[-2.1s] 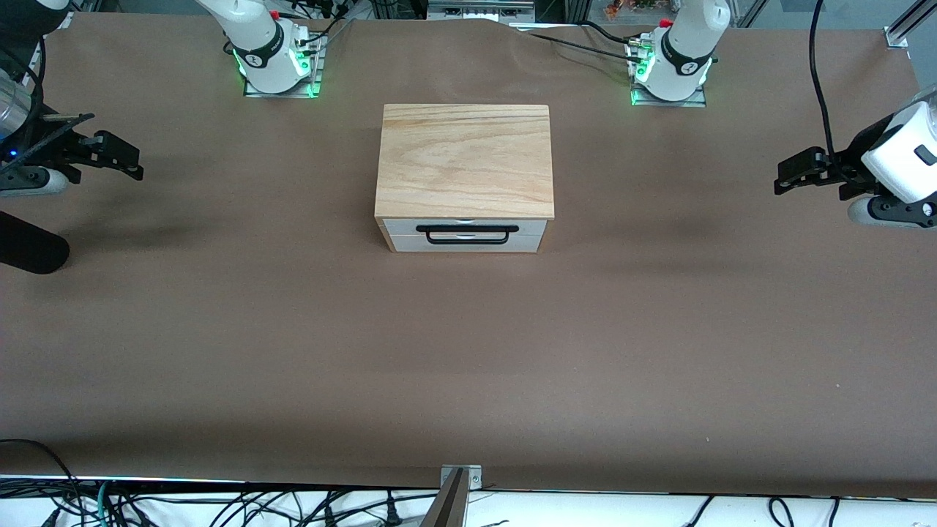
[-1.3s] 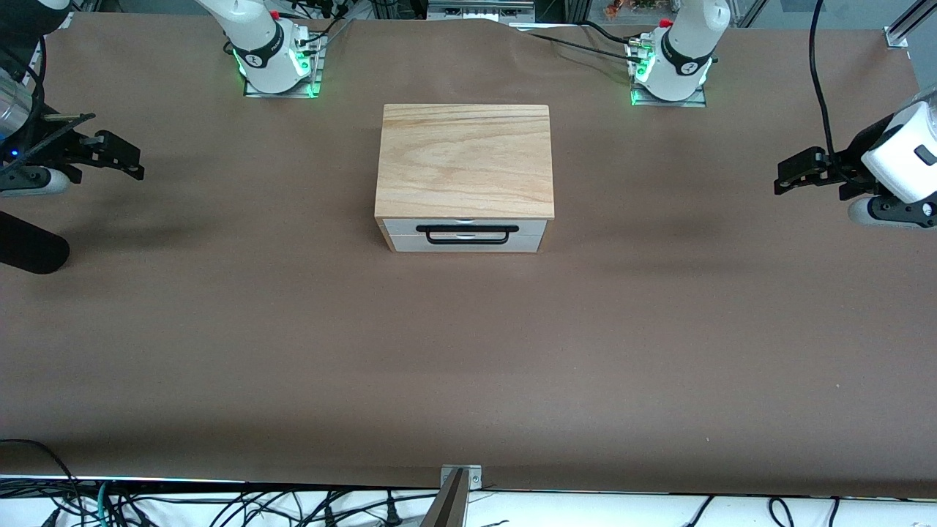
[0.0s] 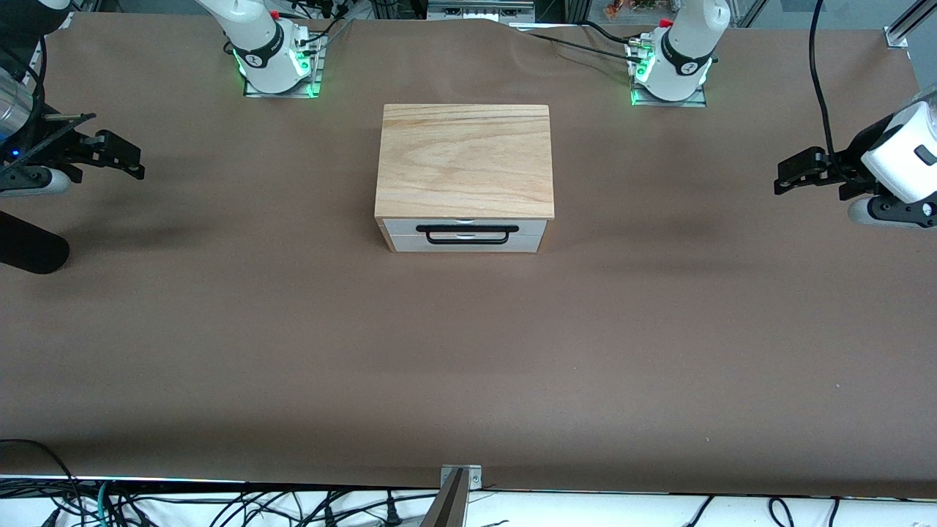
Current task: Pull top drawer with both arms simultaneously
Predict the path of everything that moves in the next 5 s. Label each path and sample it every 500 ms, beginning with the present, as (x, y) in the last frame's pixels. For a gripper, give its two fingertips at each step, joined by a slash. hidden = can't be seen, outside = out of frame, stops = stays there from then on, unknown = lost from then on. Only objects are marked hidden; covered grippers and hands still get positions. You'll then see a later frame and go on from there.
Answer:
robot's left gripper: (777, 188)/(837, 193) (761, 195)/(817, 201) (665, 220)/(707, 231) (594, 244)/(617, 258) (547, 260)/(558, 275) (521, 243)/(524, 260) (499, 237)/(502, 248) (499, 241)/(500, 244) (499, 241)/(500, 244) (498, 244)/(499, 248) (498, 269)/(499, 273)
robot's right gripper: (82, 177)/(139, 174) (84, 177)/(140, 175) (153, 195)/(202, 187) (257, 217)/(284, 207) (351, 250)/(356, 241) (407, 252)/(408, 238) (425, 246)/(427, 235) (431, 241)/(433, 232) (432, 238)/(433, 234) (432, 240)/(432, 237) (430, 264)/(430, 261)

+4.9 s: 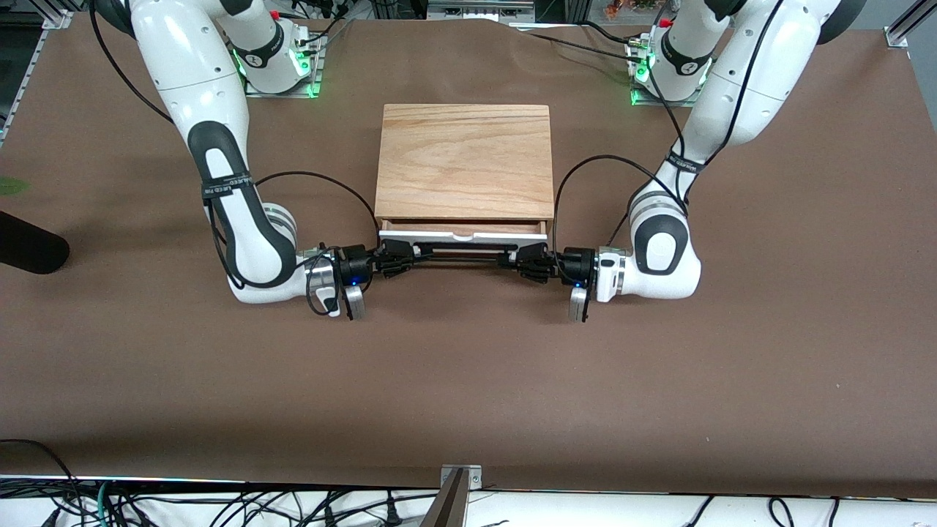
wooden drawer with white front and black handle: (466, 198) (466, 215) (467, 233) (467, 247) stops
robot's left gripper: (498, 260)/(498, 264) (502, 293)/(503, 296) (504, 308)/(505, 310) (509, 314)/(510, 317) (521, 321)/(525, 330) (532, 322)/(540, 334) (583, 316)/(600, 334) (654, 313)/(684, 340) (724, 309)/(769, 342) (788, 289)/(849, 325) (814, 266)/(879, 285)
robot's right gripper: (430, 255)/(430, 252) (432, 289)/(433, 286) (434, 305)/(435, 303) (433, 307)/(434, 304) (420, 321)/(424, 306) (381, 321)/(393, 298) (305, 300)/(333, 273) (198, 257)/(240, 228) (113, 213)/(166, 191) (90, 166)/(147, 160) (73, 165)/(130, 162)

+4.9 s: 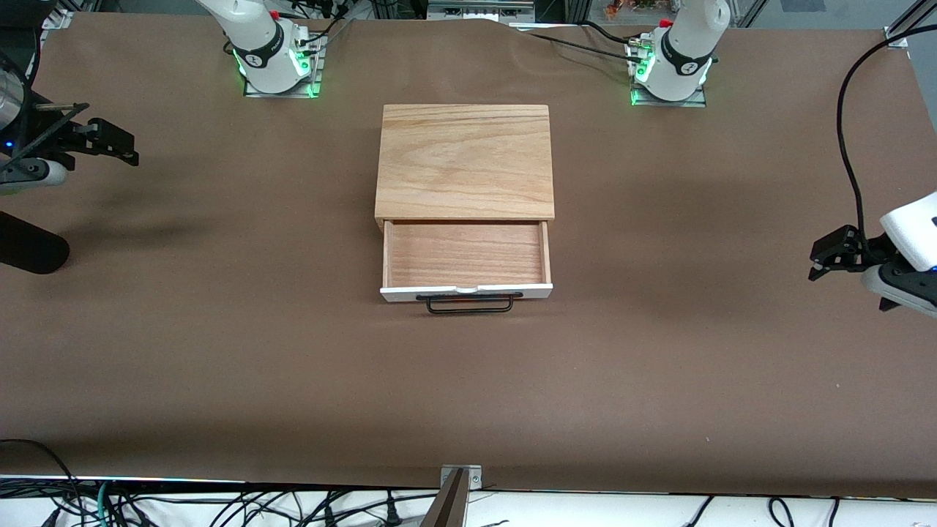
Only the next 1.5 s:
robot's left gripper: (813, 275)/(878, 303) (814, 225)/(878, 227) (773, 207)/(832, 211) (763, 203)/(821, 207)

